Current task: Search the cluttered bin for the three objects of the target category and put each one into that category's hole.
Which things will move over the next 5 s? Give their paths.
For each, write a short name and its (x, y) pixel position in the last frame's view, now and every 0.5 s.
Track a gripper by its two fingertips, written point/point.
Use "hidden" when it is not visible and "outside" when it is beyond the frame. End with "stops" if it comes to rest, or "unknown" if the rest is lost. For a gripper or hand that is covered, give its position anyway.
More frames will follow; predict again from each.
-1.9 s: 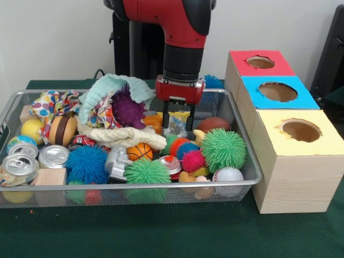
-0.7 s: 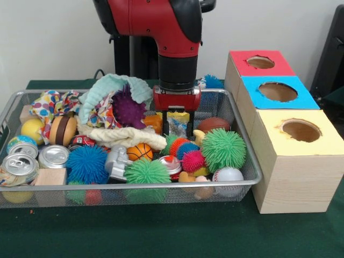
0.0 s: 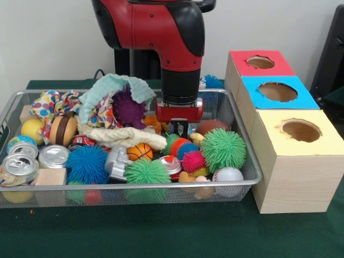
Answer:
crushed clear plastic bottle: (183, 131) (202, 118) (209, 113) stops
gripper: (183, 148)/(171, 148) (181, 136)/(181, 136) (182, 98)/(182, 98) (178, 86)/(178, 86) (186, 91)/(170, 91) (187, 90)/(170, 91) (187, 90)/(171, 91) (192, 91)/(176, 91) (210, 92)/(195, 93) (214, 96)/(198, 98) (213, 110)/(198, 112)

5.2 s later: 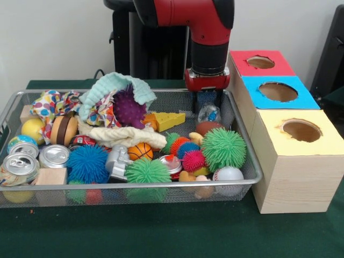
crushed clear plastic bottle: (209, 114) (208, 112) (209, 112) (213, 102) (216, 82) (221, 70) (232, 70) (243, 69) (261, 67) (285, 61) (286, 77)
gripper: (212, 113)/(197, 115) (209, 121)/(196, 123) (204, 123)/(202, 123) (206, 114)/(203, 115) (210, 81)/(207, 81) (209, 77)/(206, 77) (227, 78)/(225, 78) (233, 77)/(230, 77) (247, 78)/(244, 78) (276, 69)/(272, 69) (274, 89)/(271, 89)

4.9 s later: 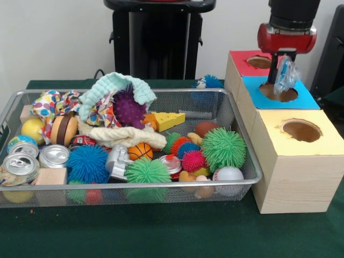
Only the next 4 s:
crushed clear plastic bottle: (286, 75) (282, 85) (286, 89) (285, 89) (278, 92) hidden hidden hidden hidden
gripper: (279, 79)/(276, 79) (273, 95)/(270, 95) (279, 100)/(262, 100) (279, 98)/(262, 98) (281, 66)/(262, 66) (271, 28)/(251, 28) (209, 69)/(189, 67) (150, 100)/(131, 98) (152, 83)/(133, 82)

